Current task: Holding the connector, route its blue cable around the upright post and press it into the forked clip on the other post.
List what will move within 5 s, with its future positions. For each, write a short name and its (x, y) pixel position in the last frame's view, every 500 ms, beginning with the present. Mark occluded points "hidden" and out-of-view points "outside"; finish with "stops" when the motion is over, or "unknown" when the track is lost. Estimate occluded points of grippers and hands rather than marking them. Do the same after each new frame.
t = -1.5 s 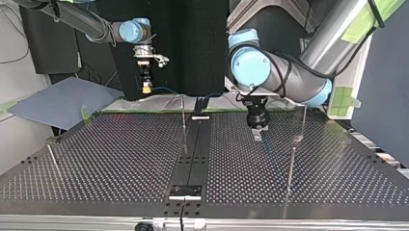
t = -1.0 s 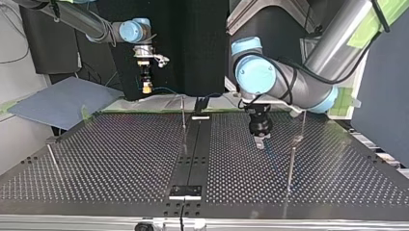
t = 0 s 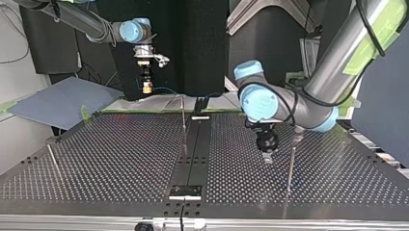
robot's left gripper: (272, 156) (276, 158) (276, 160) (271, 163) (270, 156) (264, 145) (262, 137) (254, 130) (253, 125) (255, 127) (253, 124)

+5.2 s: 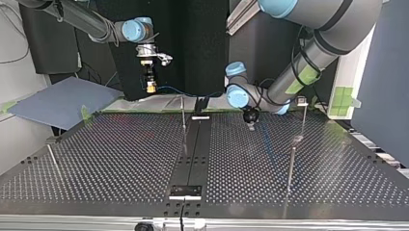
blue cable with connector: (231, 101) (231, 100) (232, 100) (232, 100) (231, 102) (230, 104) (229, 107) (229, 108) (228, 110) (229, 106) (232, 101)
robot's left gripper: (254, 125) (250, 120) (248, 110) (242, 101) (235, 101) (229, 103) (224, 105) (223, 103) (220, 107) (211, 107) (210, 102)
robot's right gripper: (152, 88) (153, 88) (153, 88) (153, 88) (152, 88) (152, 88) (152, 88) (156, 89) (159, 89) (161, 88) (163, 88)

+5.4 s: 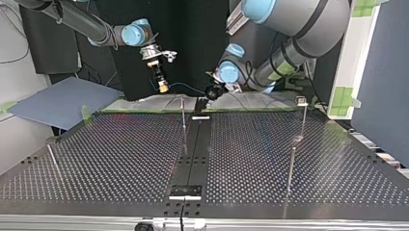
robot's left gripper: (207, 102) (204, 99) (209, 100) (213, 102) (214, 103) (212, 101) (202, 95) (199, 96) (197, 96) (198, 94) (198, 93)
robot's right gripper: (164, 88) (166, 87) (169, 86) (169, 86) (169, 86) (162, 88) (158, 89) (152, 90) (149, 91) stops

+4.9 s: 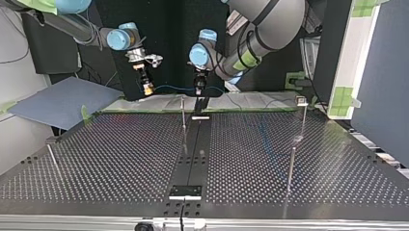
blue cable with connector: (230, 100) (230, 100) (229, 101) (228, 102) (228, 102) (228, 103) (227, 104) (227, 105) (227, 107) (226, 108) (225, 111)
robot's left gripper: (198, 93) (198, 93) (196, 95) (193, 97) (194, 97) (193, 99) (194, 101) (195, 99) (194, 101) (195, 103) (193, 106)
robot's right gripper: (149, 90) (148, 92) (147, 93) (145, 94) (146, 94) (147, 95) (146, 95) stops

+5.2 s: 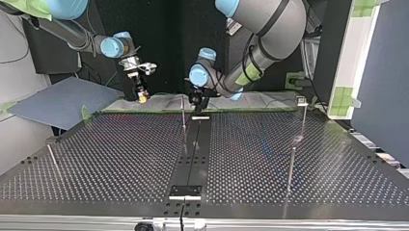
blue cable with connector: (224, 112) (224, 115) (223, 118) (221, 120) stops
robot's left gripper: (193, 107) (194, 109) (194, 111) (193, 113) (194, 113) (196, 112) (197, 110) (199, 109) (198, 115) (199, 116) (200, 112)
robot's right gripper: (144, 98) (146, 99) (145, 101) (143, 106) (142, 108) (143, 107) (143, 107) stops

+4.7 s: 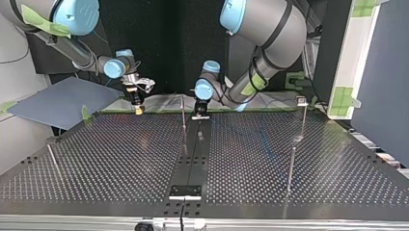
blue cable with connector: (220, 123) (221, 119) (222, 115) (223, 110) (223, 111) (223, 108) stops
robot's left gripper: (199, 116) (199, 109) (195, 104) (191, 97) (196, 103) (195, 101) (192, 92) (189, 92) (188, 95) stops

